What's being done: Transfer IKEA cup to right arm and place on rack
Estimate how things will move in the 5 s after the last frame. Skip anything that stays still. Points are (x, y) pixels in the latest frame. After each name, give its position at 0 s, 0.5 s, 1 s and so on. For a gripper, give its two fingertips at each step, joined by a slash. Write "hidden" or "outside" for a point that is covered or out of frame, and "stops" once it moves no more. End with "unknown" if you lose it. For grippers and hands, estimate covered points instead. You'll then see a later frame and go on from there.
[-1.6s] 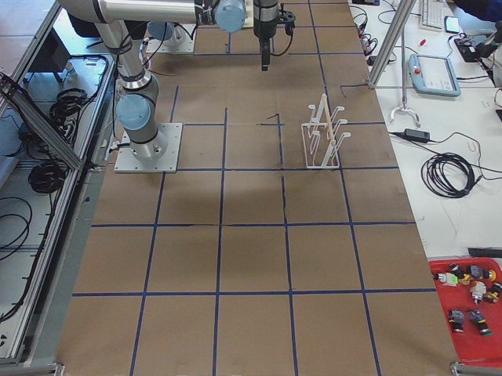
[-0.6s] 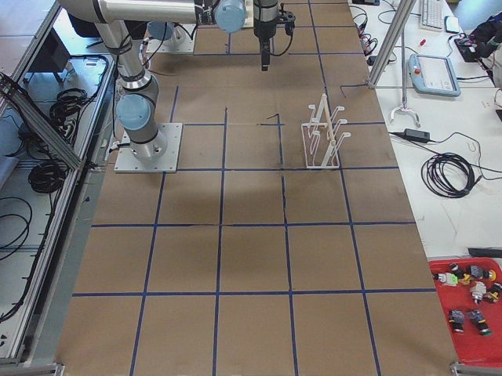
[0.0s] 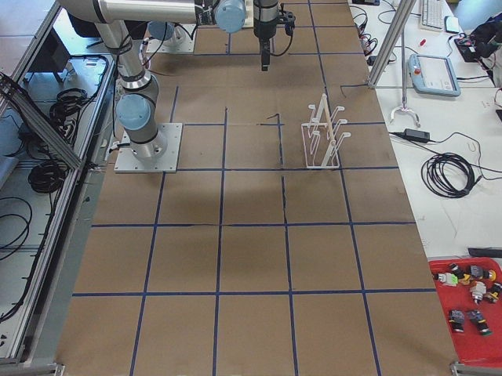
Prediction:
robot's left gripper: outside outside outside outside (268, 2)/(268, 10) (265, 11)/(265, 20) (264, 12)/(264, 21) (264, 13)/(264, 19) (264, 14)/(264, 15) (269, 1)/(269, 2) outside
robot's right gripper: (264, 55)/(265, 70) (264, 55)/(265, 70) (264, 55)/(265, 70) (264, 55)/(265, 70) (264, 55)/(265, 70) (264, 55)/(265, 70) (264, 55)/(265, 70) (264, 55)/(265, 70) (264, 55)/(265, 70) (265, 54)/(266, 69) (281, 43)/(281, 61)

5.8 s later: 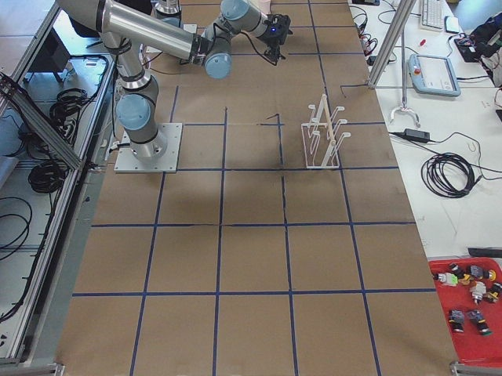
white cup: hidden hidden (305, 2) (298, 9) (291, 16) (285, 22) (285, 24) stops
robot's left gripper: outside outside outside (281, 7)/(281, 7) (279, 17)/(279, 17) (277, 24)/(277, 24) stops
robot's right gripper: (291, 35)/(285, 58) (287, 28)/(278, 51) (278, 26)/(268, 46) (274, 23)/(264, 43) (273, 21)/(263, 40) (280, 18)/(270, 36) (286, 17)/(276, 36) (292, 17)/(281, 35) (295, 17)/(284, 36) stops

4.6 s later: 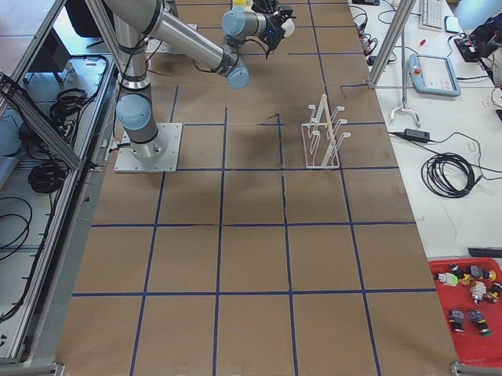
white cup: (285, 27) (286, 27) (286, 27) (293, 30) (301, 33) (311, 37) (329, 46) (344, 62) (354, 79) (357, 91) (352, 97)
robot's left gripper: (276, 24)/(275, 25) (276, 25)/(276, 25) (276, 23)/(275, 24) (282, 19)/(269, 21) (288, 11)/(274, 14) (292, 2)/(283, 7) outside/(291, 0) outside outside outside outside
robot's right gripper: (295, 18)/(284, 36) (295, 21)/(286, 35) (295, 22)/(287, 35) (295, 22)/(287, 35) (301, 23)/(294, 37) (317, 29)/(312, 45) (336, 37)/(336, 54) (350, 52)/(354, 65) (366, 71)/(371, 83) (362, 83)/(367, 95) (356, 89)/(360, 101)

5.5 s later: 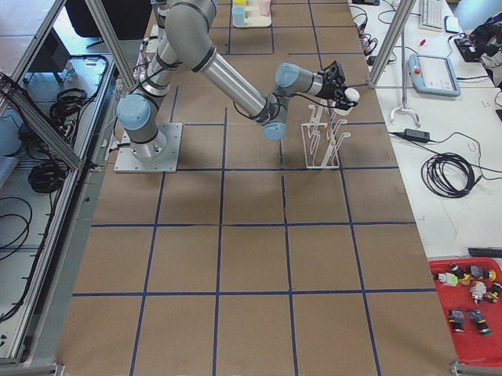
white cup: (347, 102) (343, 108) (339, 115) stops
light blue cup: (238, 16) (238, 16) (238, 16) hidden hidden hidden hidden (246, 3) hidden hidden hidden
robot's left gripper: outside outside outside/(238, 6) (238, 7)/(238, 15) (240, 11)/(240, 19) (241, 13)/(240, 20) (239, 16)/(239, 19) (244, 11)/(244, 11) outside outside outside
robot's right gripper: (353, 92)/(357, 105) (352, 89)/(357, 107) (355, 76)/(360, 93) (345, 39)/(351, 59) (319, 21)/(322, 45) (303, 19)/(299, 44) (299, 24)/(291, 47) stops

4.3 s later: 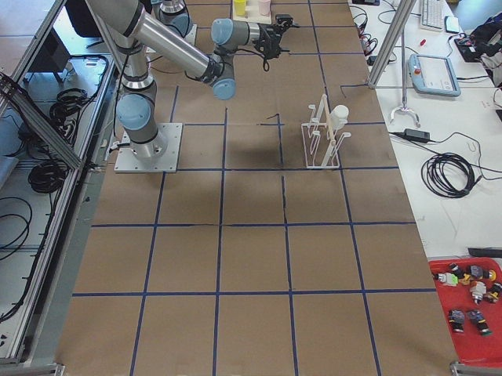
light blue cup: hidden hidden hidden hidden hidden (293, 6) (288, 11) (286, 14) (285, 17) stops
robot's left gripper: outside outside outside outside outside (287, 6)/(286, 6) (281, 13)/(281, 13) (278, 16)/(277, 16) stops
robot's right gripper: (299, 28)/(290, 49) (299, 28)/(290, 49) (298, 27)/(289, 49) (298, 27)/(289, 49) (297, 27)/(289, 48) (293, 24)/(285, 45) (290, 25)/(280, 45) (287, 21)/(277, 41) (288, 15)/(278, 34) (291, 12)/(280, 31) (293, 14)/(282, 32)

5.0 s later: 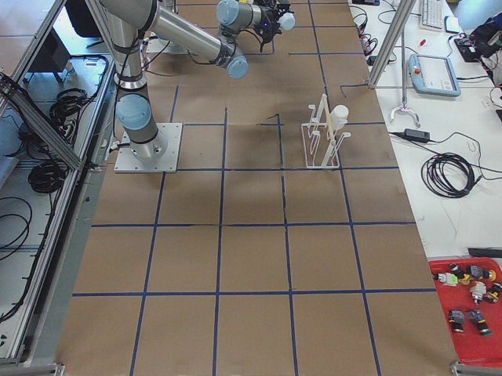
light blue cup: (285, 20) (285, 20) (285, 20) (285, 20) (285, 20) (285, 20) (286, 20) (292, 25) (312, 46) (332, 68) (348, 85)
robot's left gripper: (277, 18)/(276, 18) (277, 18)/(276, 18) (277, 18)/(276, 18) (277, 18)/(276, 18) (281, 16)/(273, 18) (284, 13)/(266, 17) (288, 8)/(272, 12) outside/(284, 5) outside/(304, 4) outside/(307, 5) outside
robot's right gripper: (293, 14)/(282, 32) (294, 14)/(282, 31) (294, 14)/(283, 30) (293, 14)/(284, 28) (293, 14)/(284, 27) (293, 14)/(284, 27) (293, 14)/(285, 27) (298, 15)/(289, 29) (318, 31)/(313, 48) (335, 54)/(334, 71) (354, 80)/(357, 94)

